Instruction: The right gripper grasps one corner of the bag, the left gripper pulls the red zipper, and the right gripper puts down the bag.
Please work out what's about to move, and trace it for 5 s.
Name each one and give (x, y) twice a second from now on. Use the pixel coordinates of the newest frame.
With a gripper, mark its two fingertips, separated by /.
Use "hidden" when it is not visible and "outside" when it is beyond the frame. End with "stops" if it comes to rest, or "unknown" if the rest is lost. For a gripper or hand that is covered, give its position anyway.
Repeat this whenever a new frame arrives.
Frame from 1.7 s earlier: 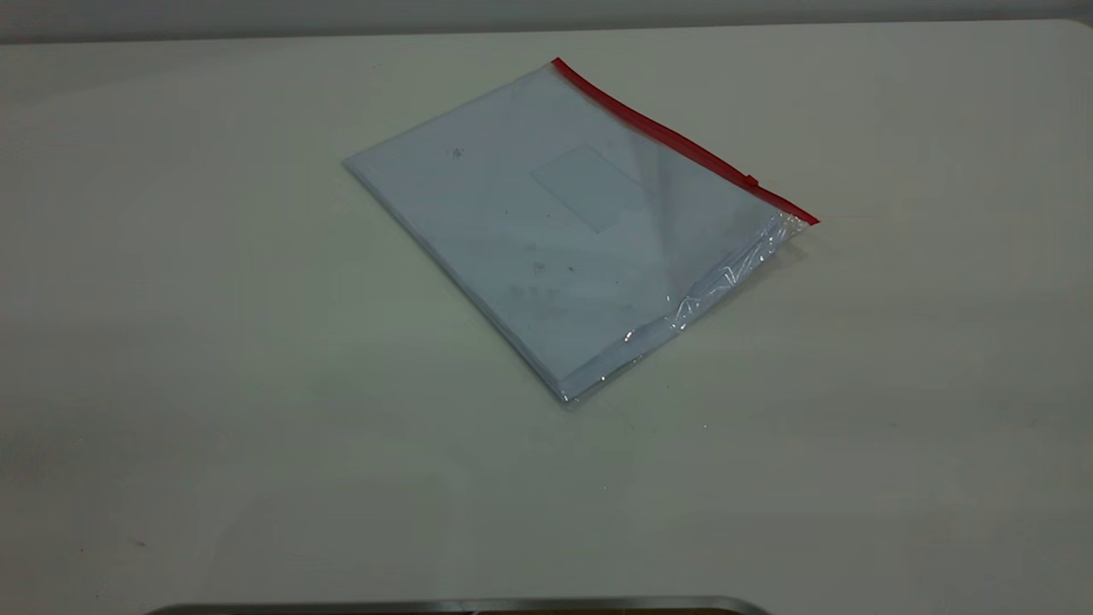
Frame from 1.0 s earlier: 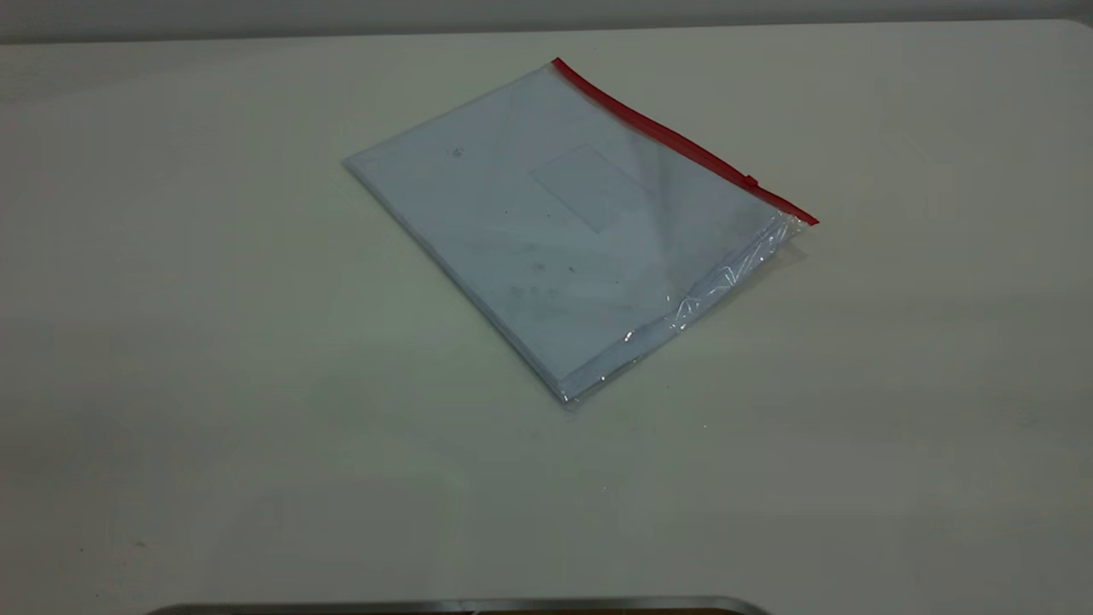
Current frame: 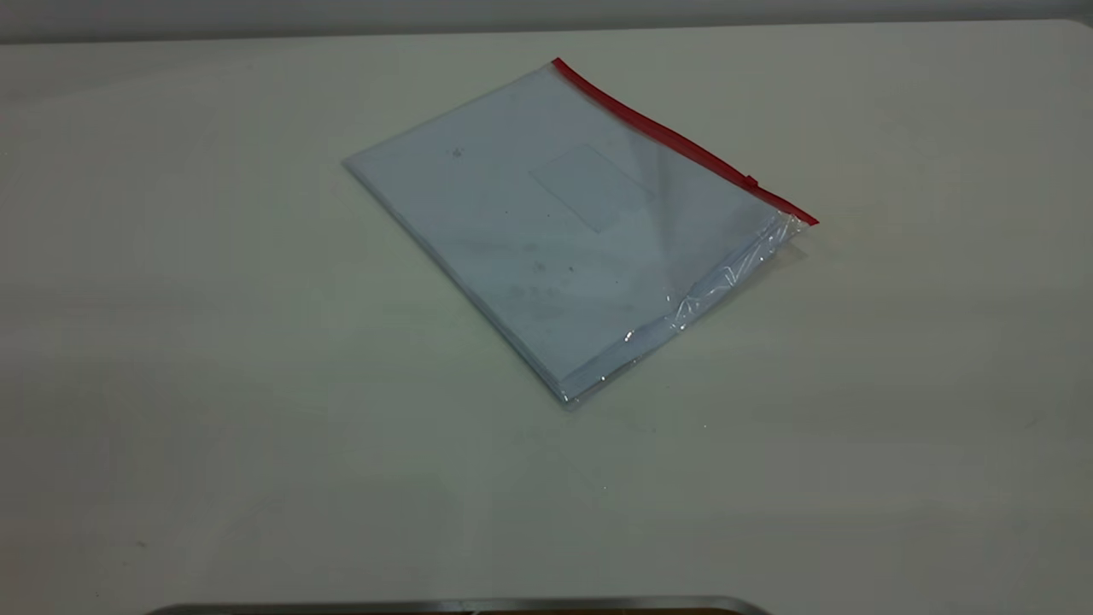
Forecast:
robot's right gripper: outside outside outside (1032, 161)/outside (836, 212)/(890, 226) (774, 247)/(817, 257) (736, 203)/(772, 214) (730, 192)/(760, 202) (752, 203)/(783, 225) (719, 223)/(750, 245) (723, 210)/(725, 212)

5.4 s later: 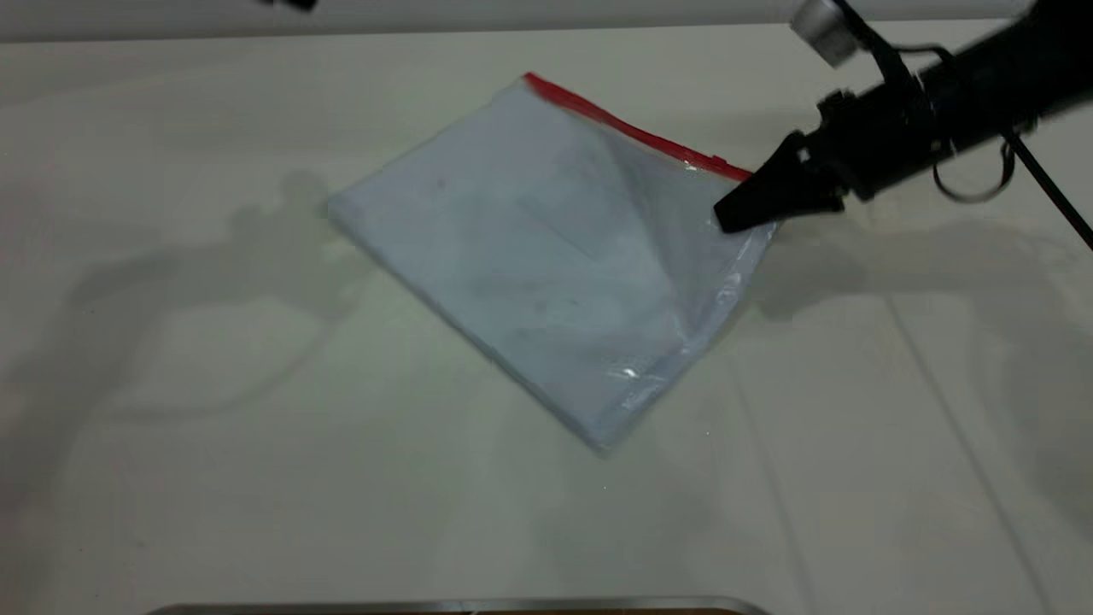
clear document bag with red zipper: (565, 248) (550, 238) (447, 203) (423, 208) (420, 254) (418, 261) (418, 261) (420, 262) (421, 263) (438, 255) (476, 236)
robot's left gripper: outside (364, 51)/(387, 83) (432, 24)/(454, 65) (440, 34)/(455, 80) (496, 49)/(498, 103) (507, 65)/(510, 119) (523, 46)/(528, 100) (515, 75)/(520, 118) (515, 92)/(518, 119) (514, 96)/(515, 101) (480, 82)/(482, 87)
robot's right gripper: (723, 223)/(724, 223) (704, 158)/(704, 157) (588, 90)/(589, 88) (573, 90)/(573, 88) (548, 134)/(547, 132) (544, 137)/(544, 135) (544, 137)/(544, 135) (546, 138)/(545, 136) (547, 140)/(547, 138) (549, 138)/(549, 136) (628, 98)/(628, 97)

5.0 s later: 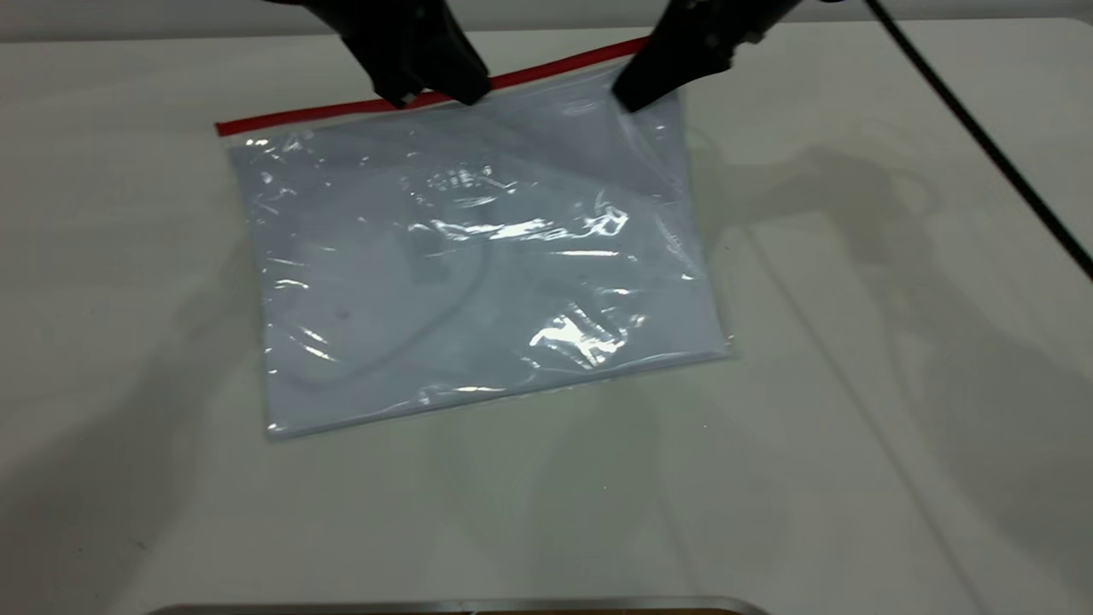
clear document bag with red zipper: (476, 236) (554, 218) (603, 220) (613, 255) stops
robot's left gripper: (480, 82)/(482, 87) (383, 95)/(385, 99) (356, 106)/(358, 111) (353, 72)/(379, 100) outside outside outside outside outside outside outside
robot's right gripper: (628, 98)/(628, 97) (709, 78)/(709, 77) (745, 72)/(748, 71) (750, 64)/(776, 57) outside outside outside outside outside outside outside

